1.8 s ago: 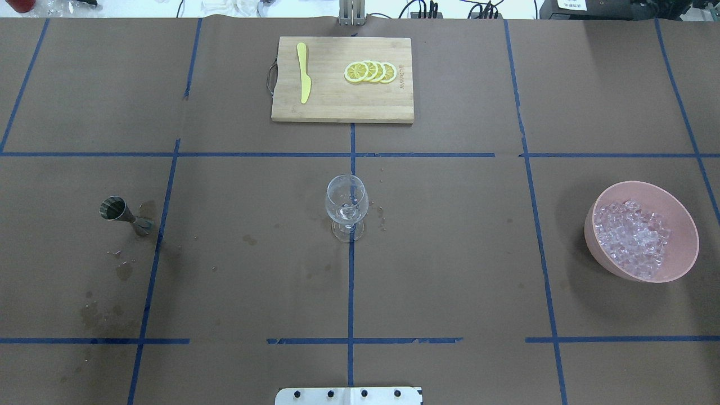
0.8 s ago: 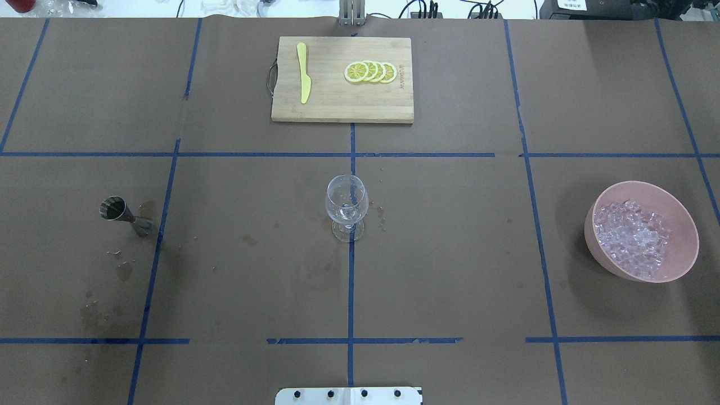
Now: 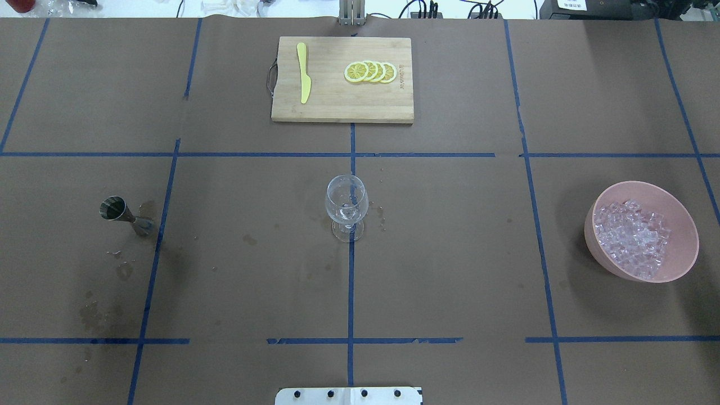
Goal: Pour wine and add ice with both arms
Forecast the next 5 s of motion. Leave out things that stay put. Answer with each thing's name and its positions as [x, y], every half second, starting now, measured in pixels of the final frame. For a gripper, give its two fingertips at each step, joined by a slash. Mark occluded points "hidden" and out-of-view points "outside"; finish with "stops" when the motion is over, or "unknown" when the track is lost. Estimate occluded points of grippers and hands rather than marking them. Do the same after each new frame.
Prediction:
robot's left gripper: outside outside outside [6, 96]/[47, 117] [28, 133]/[70, 151] [59, 172]/[104, 183] [81, 189]/[125, 197] [98, 198]/[140, 206] [109, 206]/[149, 214] [121, 210]/[145, 215] [129, 215]/[144, 218]

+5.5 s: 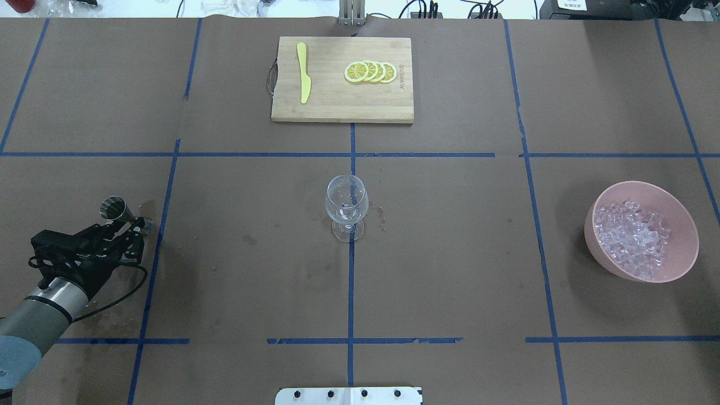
steel jigger: [126, 216] [126, 216] [126, 216] [127, 214] [127, 212] [132, 200] [138, 185] [144, 170] [190, 144] [240, 118] [265, 126]
robot's left gripper: [128, 215]/[144, 219] [128, 215]/[144, 218] [130, 215]/[143, 218] [131, 215]/[141, 218] [132, 213]/[141, 215] [130, 206]/[139, 207] [129, 195]/[138, 197] [145, 171]/[154, 174] [184, 146]/[192, 151] [239, 123]/[247, 129] [263, 121]/[271, 127]

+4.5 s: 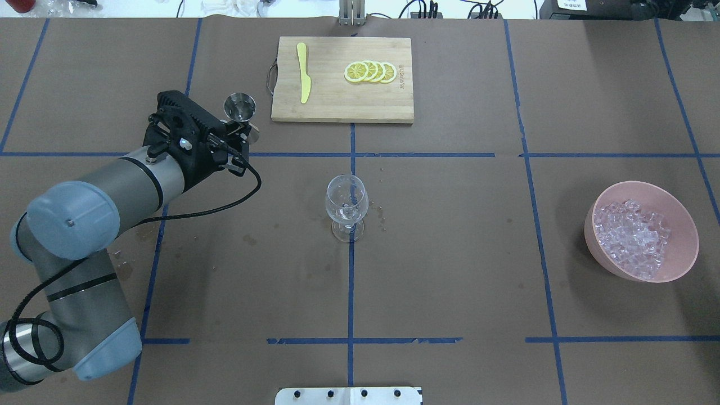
steel jigger: [242, 117] [266, 126] [290, 135] [305, 141] [311, 145] [312, 145] [312, 143] [317, 147] [320, 147] [325, 140] [335, 147]
robot's left gripper: [240, 123]/[248, 128] [264, 122]/[272, 127] [284, 134]/[291, 141] [295, 138]/[301, 146] [302, 138]/[306, 146] [304, 135]/[306, 143] [305, 134]/[306, 141] [310, 139]/[310, 147] [313, 136]/[313, 144] [317, 129]/[318, 137] [329, 141]/[332, 149]

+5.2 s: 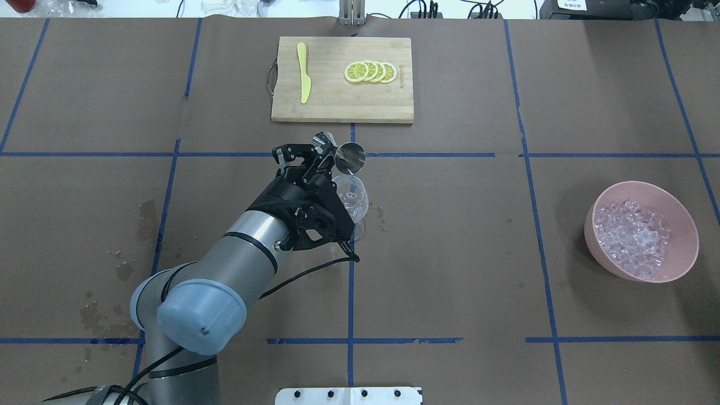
steel jigger: [341, 153] [295, 151] [242, 156] [172, 178] [106, 200] [109, 214] [109, 216] [113, 219] [116, 219] [120, 221] [124, 226]
robot's left gripper: [328, 145]/[333, 154] [284, 146]/[290, 154] [215, 159]/[222, 165] [127, 184]/[135, 189] [111, 204]/[119, 207] [115, 219]/[122, 222] [114, 221]/[121, 223] [118, 224]/[125, 226] [120, 223]/[127, 225] [124, 225]/[131, 227] [129, 231]/[136, 233]

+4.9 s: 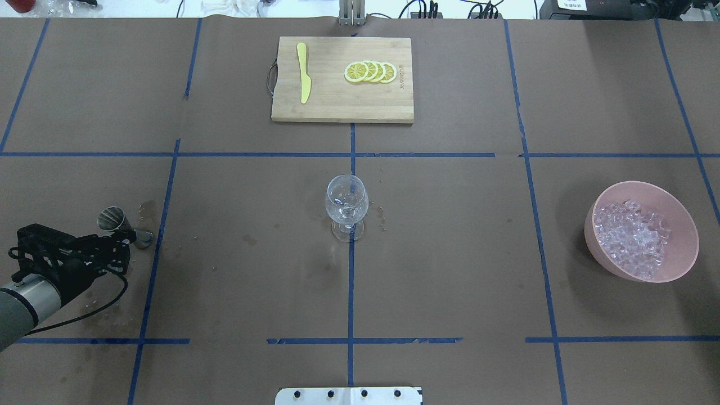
robot's left gripper: [129, 231]/[136, 233] [127, 231]/[139, 235] [98, 213]/[137, 223] [76, 189]/[118, 196] [76, 168]/[118, 183] outside/[38, 131] outside outside outside outside outside
robot's right gripper: outside outside outside outside outside outside outside outside outside [687, 170]/outside [649, 199]/[685, 194]

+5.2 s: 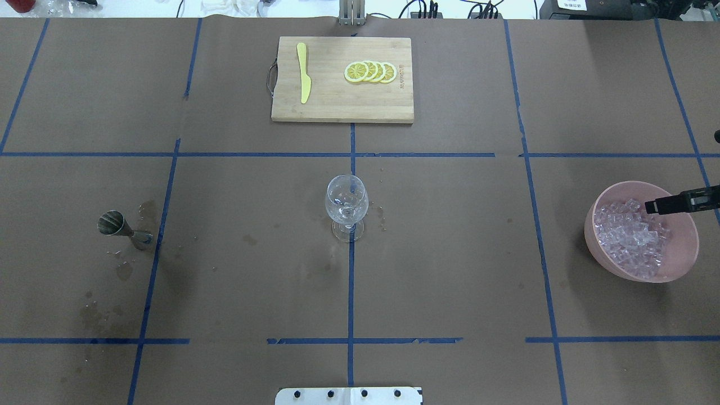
clear ice cube: [636, 243] [636, 243] [636, 243] [636, 243] [630, 233] [615, 217] [540, 193] [437, 190] [367, 198] [337, 204] [343, 208]
robot's right gripper: [641, 211]/[674, 205] [630, 227]/[659, 220] [630, 235]/[657, 227] [624, 240]/[648, 232] [627, 234]/[637, 230] [607, 211]/[618, 206] [525, 181]/[538, 178] [408, 183]/[424, 182] [346, 189]/[362, 189] [335, 195]/[351, 194] [336, 186]/[352, 184]

